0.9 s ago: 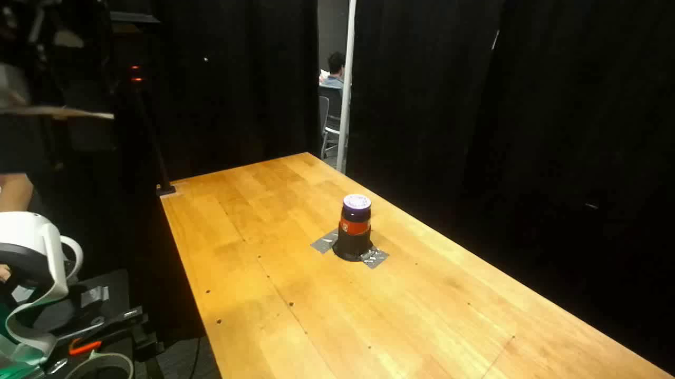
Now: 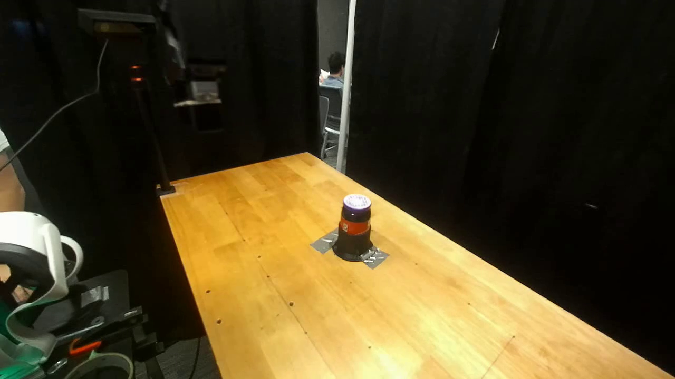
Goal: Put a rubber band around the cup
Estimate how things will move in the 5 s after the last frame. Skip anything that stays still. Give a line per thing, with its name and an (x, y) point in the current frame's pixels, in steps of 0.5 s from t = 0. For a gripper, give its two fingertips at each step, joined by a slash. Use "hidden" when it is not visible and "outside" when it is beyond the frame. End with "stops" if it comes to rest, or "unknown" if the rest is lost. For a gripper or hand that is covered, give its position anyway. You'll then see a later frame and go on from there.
thin rubber band: (197, 102) (293, 142) (319, 157) (341, 171) (356, 183) (354, 192) (352, 201) (348, 209) (342, 213) stops
gripper: (212, 131)/(195, 127) (314, 158)/(286, 147) (345, 186)/(320, 171) (360, 190)/(337, 175) (373, 201)/(351, 186) (383, 217)/(362, 201) (376, 224)/(357, 206) (354, 224)/(336, 204) (343, 231)/(327, 212) (330, 224)/(324, 216) (328, 227)/(326, 224)

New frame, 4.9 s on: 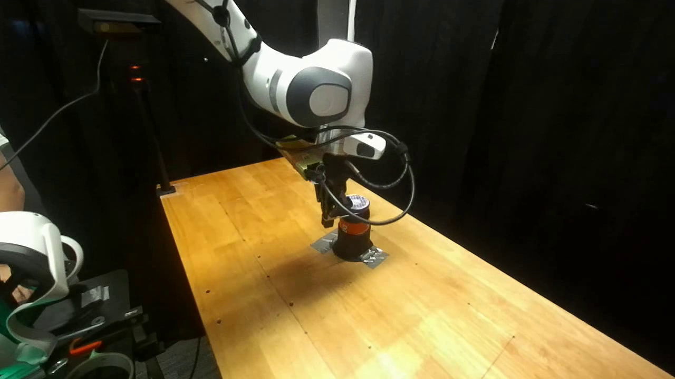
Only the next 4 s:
thin rubber band: (337, 212) (338, 213) (339, 212) (338, 211) (339, 209) (341, 208) (344, 208) (351, 207) (356, 208)
gripper: (328, 226)/(325, 223) (331, 225)/(329, 222) (336, 220)/(333, 217) (344, 211)/(341, 208) (329, 207)/(326, 204) (329, 205)/(326, 202) (325, 202)/(322, 199) (325, 200)/(322, 196) (322, 196)/(318, 193)

